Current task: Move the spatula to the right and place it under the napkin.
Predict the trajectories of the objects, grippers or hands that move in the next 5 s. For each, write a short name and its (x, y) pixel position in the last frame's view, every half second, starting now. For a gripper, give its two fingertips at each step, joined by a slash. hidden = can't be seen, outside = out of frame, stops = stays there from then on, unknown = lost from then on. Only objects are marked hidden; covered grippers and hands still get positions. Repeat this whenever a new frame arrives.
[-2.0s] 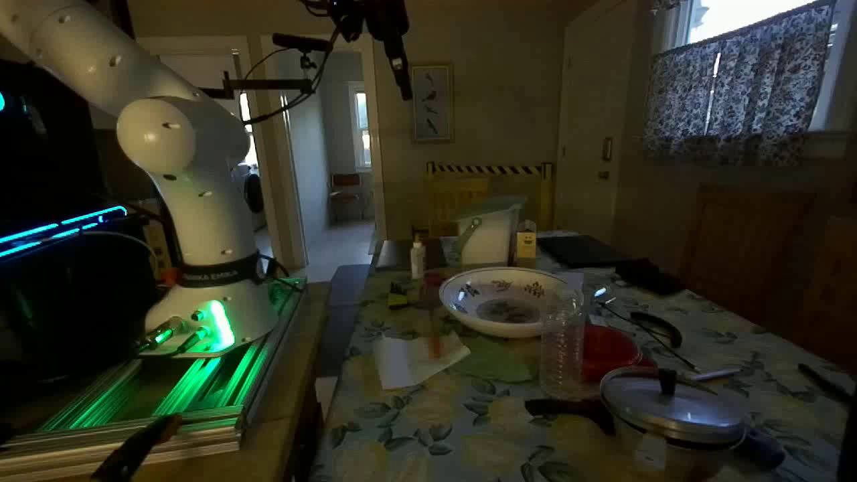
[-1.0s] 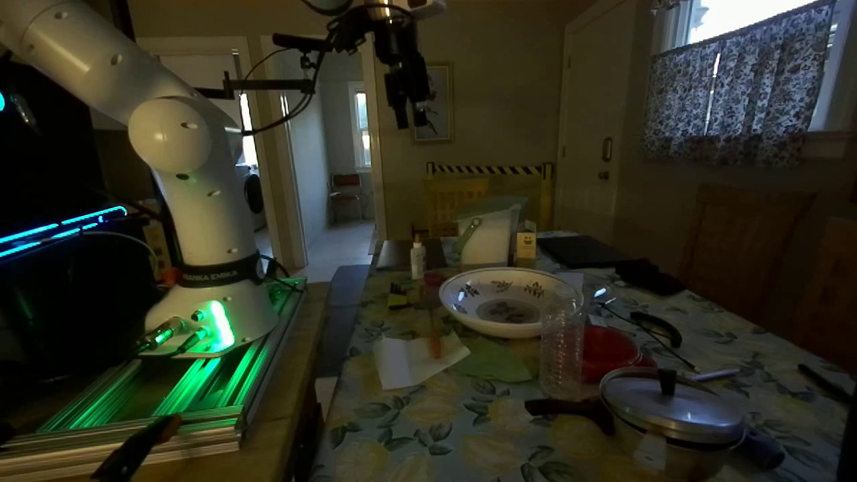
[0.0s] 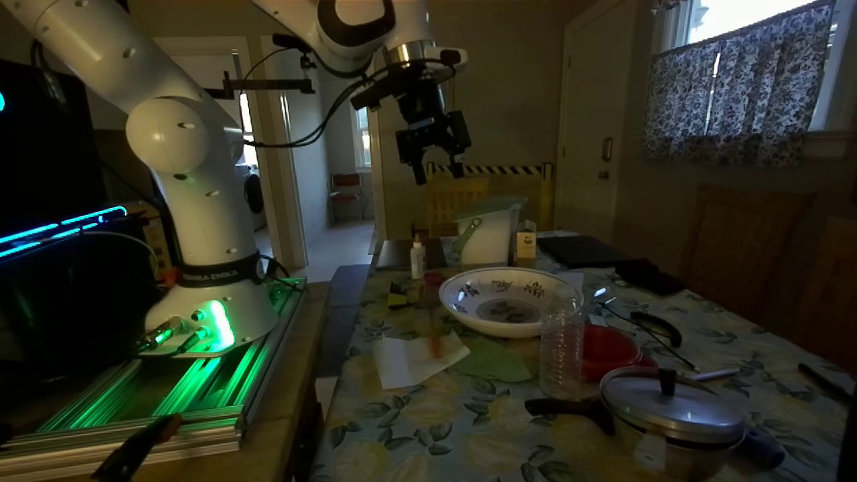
gripper: (460, 177)/(425, 184) (466, 174)/(431, 182) (463, 211)/(420, 211) (450, 243)/(406, 239) (457, 271)/(414, 271) (447, 310)/(404, 308) (446, 311)/(404, 310) (448, 313)/(405, 312) (446, 323)/(405, 323) (441, 334)/(410, 336) (442, 339)/(412, 343)

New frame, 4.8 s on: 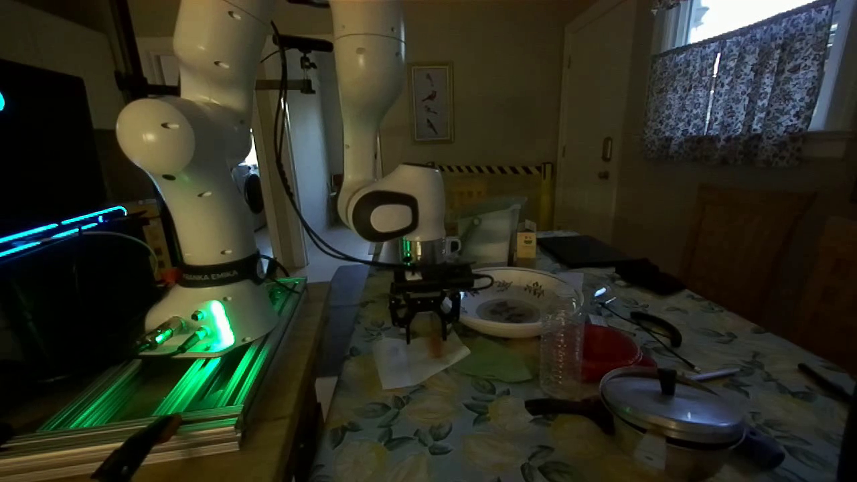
spatula with orange handle: (433, 331) (433, 331) (433, 331) (433, 331) (433, 331) (429, 331) (426, 331) (425, 329) (424, 328) (421, 332) (413, 332)
gripper: (443, 338)/(410, 341) (440, 341)/(410, 345) (441, 340)/(411, 344) (440, 342)/(409, 344) (441, 345)/(414, 345) (433, 346)/(418, 346) (430, 347)/(414, 347) (426, 347)/(418, 347) (425, 345)/(416, 344) (427, 354)/(418, 353) (410, 355)/(400, 353)

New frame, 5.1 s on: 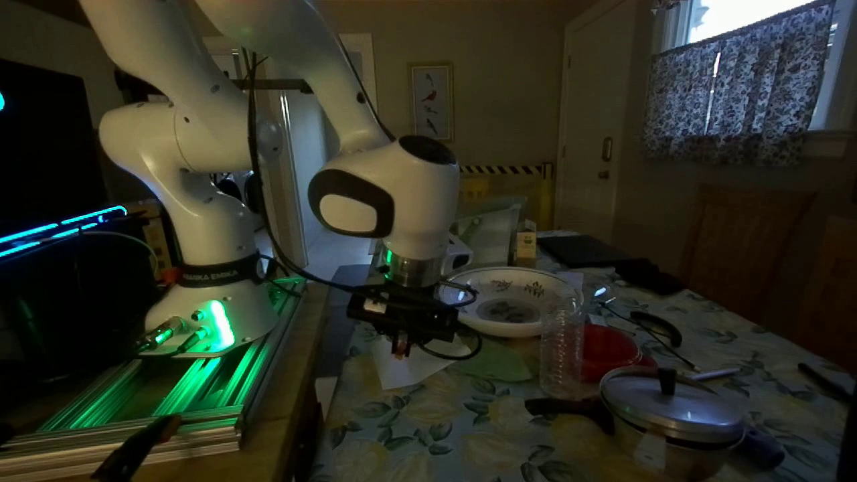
spatula with orange handle: (410, 332) (411, 331) (418, 329) (430, 326) (449, 328) (470, 343) (485, 361) (455, 385) (426, 408) stops
white paper napkin: (416, 359) (419, 364) (423, 371) stops
gripper: (407, 354)/(396, 352) (412, 353)/(401, 351) (417, 353)/(405, 350) (429, 328)/(417, 327) (443, 304)/(431, 305) (455, 316)/(442, 317) (460, 350)/(447, 349) (422, 394)/(411, 390) (370, 435)/(360, 427) (373, 433)/(363, 425) (365, 436)/(355, 427)

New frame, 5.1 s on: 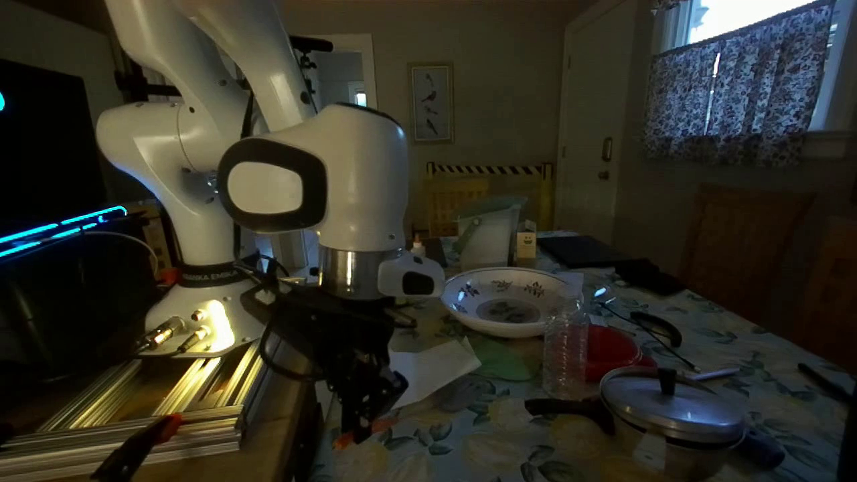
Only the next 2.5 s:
gripper: (361, 439)/(352, 431) (360, 466)/(350, 459) (402, 442)/(377, 428) (411, 414)/(377, 381) (425, 379)/(405, 342) (426, 351)/(413, 316)

